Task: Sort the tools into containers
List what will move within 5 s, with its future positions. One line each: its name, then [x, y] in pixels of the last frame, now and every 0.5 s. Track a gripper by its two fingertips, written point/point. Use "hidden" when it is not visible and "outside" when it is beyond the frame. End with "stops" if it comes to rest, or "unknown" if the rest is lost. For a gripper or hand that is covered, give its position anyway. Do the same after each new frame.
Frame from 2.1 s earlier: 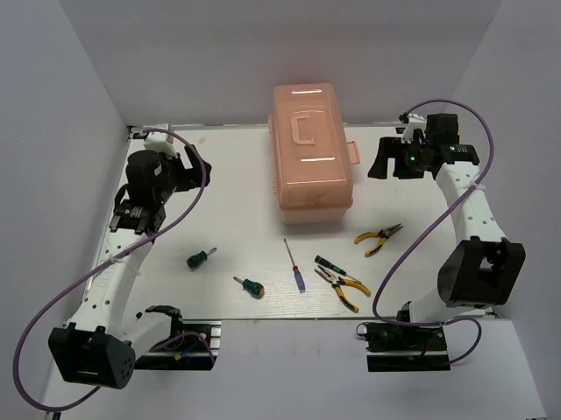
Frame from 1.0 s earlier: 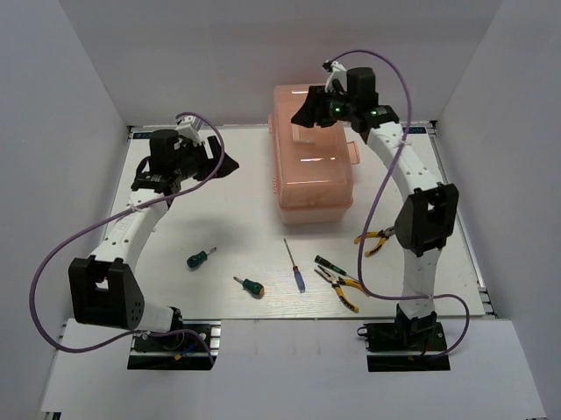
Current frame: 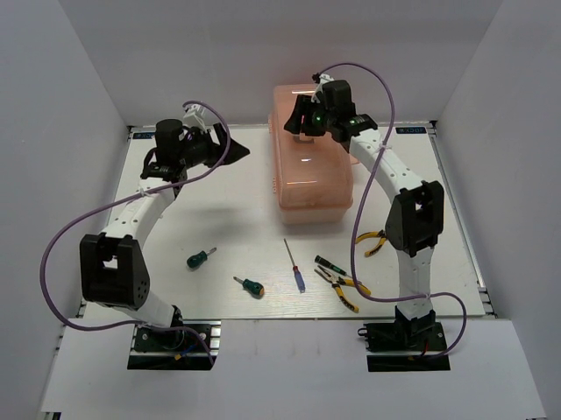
pink plastic toolbox: [311, 153] [311, 153] [311, 153] [311, 153] [311, 153] [311, 153] [309, 153] [307, 152] [305, 151] [297, 140] [296, 142]
robot's left gripper: [234, 153]/[249, 151] [245, 142]/[257, 142] [262, 127]/[272, 129] [287, 135]/[295, 137] [294, 132]/[305, 134] [296, 130]/[308, 131] [298, 129]/[304, 129] [299, 129]/[304, 128] [299, 126]/[303, 125] [232, 101]/[234, 100] [198, 126]/[198, 126]
robot's right gripper: [286, 127]/[300, 128] [286, 125]/[298, 129] [286, 123]/[297, 127] [286, 123]/[297, 127] [288, 121]/[299, 126] [308, 111]/[321, 114] [368, 133]/[381, 138] [351, 154]/[359, 158] [355, 158]/[355, 159] [361, 156]/[362, 157] [368, 155]/[369, 155]

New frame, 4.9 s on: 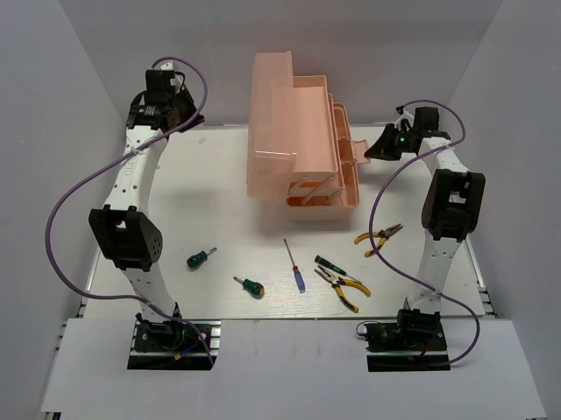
pink plastic toolbox: [300, 141] [283, 145] [277, 155] stops
small yellow-handled pliers: [378, 238] [378, 238] [378, 238] [378, 238] [371, 220] [361, 197] [340, 170] [326, 169] [338, 184] stops
robot's left gripper: [201, 119]/[201, 119] [191, 111]/[206, 107] [214, 156]/[214, 156] [233, 213]/[246, 215] [247, 228]/[259, 229] [278, 246]/[290, 250] [306, 250]/[318, 256] [316, 256]/[327, 264] [294, 260]/[301, 263] [274, 258]/[291, 263] [264, 256]/[282, 260]
robot's right gripper: [368, 155]/[369, 155] [366, 157]/[383, 163] [386, 203]/[390, 199] [365, 235]/[367, 217] [364, 233]/[364, 233] [377, 210]/[377, 209] [326, 152]/[327, 152] [317, 140]/[324, 140] [353, 209]/[354, 208] [359, 293]/[361, 281] [357, 284]/[358, 275]

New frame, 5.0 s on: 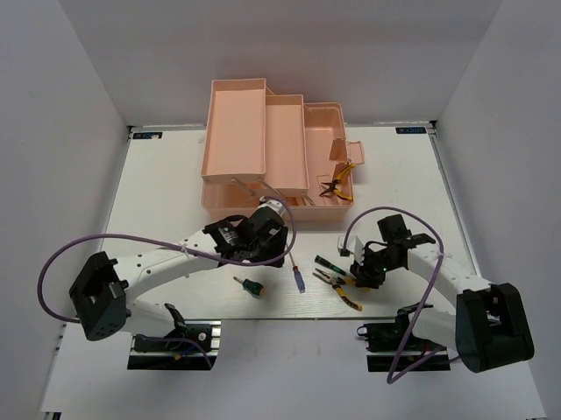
small yellow-handled pliers: [338, 184] [338, 184] [338, 184] [338, 184] [338, 184] [336, 187] [337, 188] [337, 188] [333, 188] [327, 192] [324, 196]
large yellow-handled pliers: [341, 286] [342, 284] [352, 299] [347, 248] [340, 190] [319, 191] [316, 191] stops
robot's left gripper: [265, 256]/[283, 260] [252, 265]/[270, 268] [250, 268]/[269, 270] [251, 271]/[269, 273] [255, 270]/[273, 272] [259, 269]/[277, 272] [261, 269]/[279, 272] [263, 268]/[280, 272] [265, 267]/[283, 271] stops
robot's right gripper: [357, 285]/[358, 276] [363, 279]/[363, 277] [373, 291]/[373, 289] [357, 233]/[358, 231] [360, 170]/[362, 169] [344, 163]/[355, 154] [359, 158]/[359, 158] [353, 171]/[353, 171] [347, 171]/[347, 171] [320, 180]/[320, 180] [330, 175]/[330, 175]

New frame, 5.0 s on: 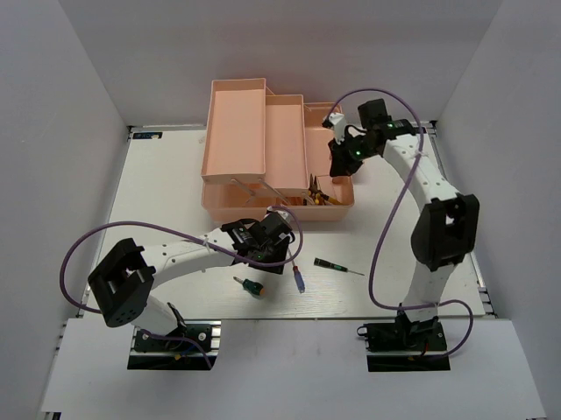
blue-handled screwdriver: [295, 267] [295, 267] [291, 266] [299, 260] [290, 211] [280, 161] stops
thin black and green screwdriver: [337, 267] [337, 267] [337, 267] [337, 267] [337, 267] [337, 267] [333, 257] [314, 197] [290, 151] [291, 154] [297, 160]
stubby green screwdriver with orange cap: [251, 286] [251, 286] [251, 286] [251, 286] [251, 286] [251, 286] [251, 286] [251, 286] [251, 286] [251, 286] [268, 268]
robot's left gripper: [268, 266]/[281, 270] [288, 259]/[304, 262] [289, 266]/[293, 266] [298, 257]/[302, 258] [292, 168]/[295, 168] [274, 149]/[288, 150] [273, 146]/[277, 147] [234, 259]/[252, 261] [232, 279]/[253, 271] [238, 286]/[257, 274] [256, 280]/[262, 276]
robot's right gripper: [330, 175]/[330, 175] [345, 236]/[354, 219] [349, 240]/[358, 224] [353, 260]/[359, 240] [351, 274]/[354, 252] [343, 271]/[345, 248] [334, 260]/[334, 254] [326, 232]/[326, 231] [287, 143]/[288, 143] [289, 153]/[305, 150] [324, 168]/[338, 165]

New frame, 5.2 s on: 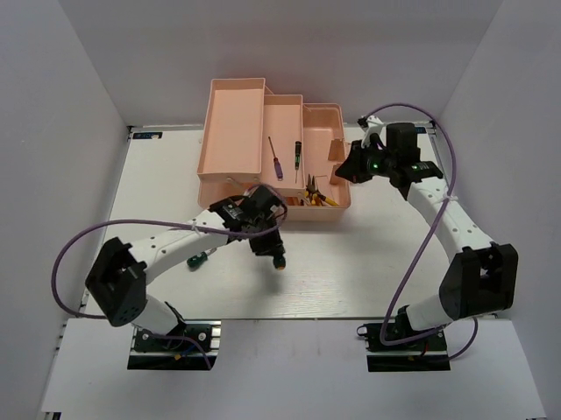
stubby green screwdriver with orange cap: [278, 257] hidden hidden [231, 134] [233, 135] [233, 135] hidden hidden hidden hidden [232, 134]
stubby green screwdriver: [200, 258] [200, 258] [200, 258] [200, 258] [200, 258] [200, 259] hidden hidden hidden hidden [225, 166]
robot's left gripper: [276, 253]/[283, 251] [265, 133]/[273, 132] [224, 134]/[245, 129] [167, 138]/[194, 128] [140, 198]/[165, 182] [137, 203]/[162, 187] [130, 212]/[155, 194] [137, 236]/[159, 216] [179, 245]/[201, 230] [195, 248]/[213, 235] [188, 259]/[204, 243]
robot's right gripper: [337, 172]/[337, 172] [339, 200]/[339, 200] [311, 227]/[314, 213] [270, 272]/[257, 250] [216, 270]/[204, 247] [202, 271]/[195, 252] [209, 271]/[207, 264] [217, 202]/[217, 192] [220, 160]/[223, 153] [228, 167]/[235, 144] [251, 225]/[247, 210]

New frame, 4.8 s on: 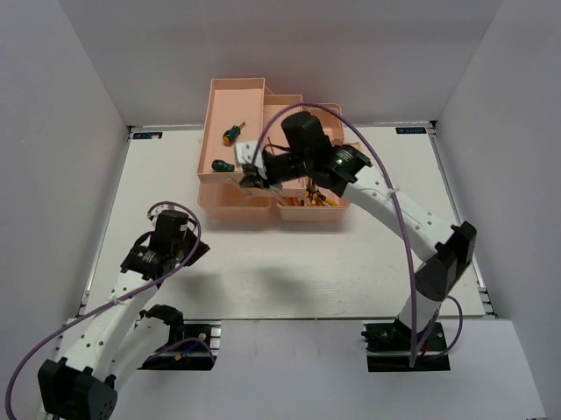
pink plastic toolbox: [274, 155] [274, 155] [274, 155] [277, 153] [279, 153] [279, 153] [279, 153] [279, 153] [281, 152] [287, 148] [302, 144]
small yellow-handled pliers: [321, 197] hidden [321, 197] [323, 195] hidden hidden hidden hidden [337, 194] stops
thin black and green screwdriver: hidden [299, 160] [299, 160] [302, 159] [313, 157] [322, 157] [323, 157] [324, 157] [324, 157] [326, 156] hidden
stubby green screwdriver with orange cap: [232, 134] [232, 134] [232, 134] [235, 134] [238, 129] [254, 129] [255, 130] [256, 130] [259, 128] [268, 127] [287, 129]
stubby green screwdriver: [225, 166] [225, 166] [225, 166] [226, 169] hidden hidden [282, 173] [284, 172] [285, 171] [293, 170] [309, 173]
robot's left gripper: [205, 248]/[206, 247] [181, 287]/[198, 268] [182, 289]/[199, 269] [205, 269]/[210, 264] [235, 269]/[241, 258] [238, 213]/[239, 206] [238, 192]/[239, 184] [238, 190]/[239, 182] [237, 186]/[239, 179] [235, 174]/[238, 167] [263, 139]/[266, 132]
robot's right gripper: [239, 186]/[239, 185] [245, 240]/[239, 221] [222, 219]/[218, 200] [225, 214]/[225, 214] [237, 207]/[237, 207] [252, 208]/[252, 208] [254, 218]/[253, 193] [308, 176]/[308, 176] [354, 139]/[371, 134] [353, 180]/[356, 179] [354, 179]/[354, 179]

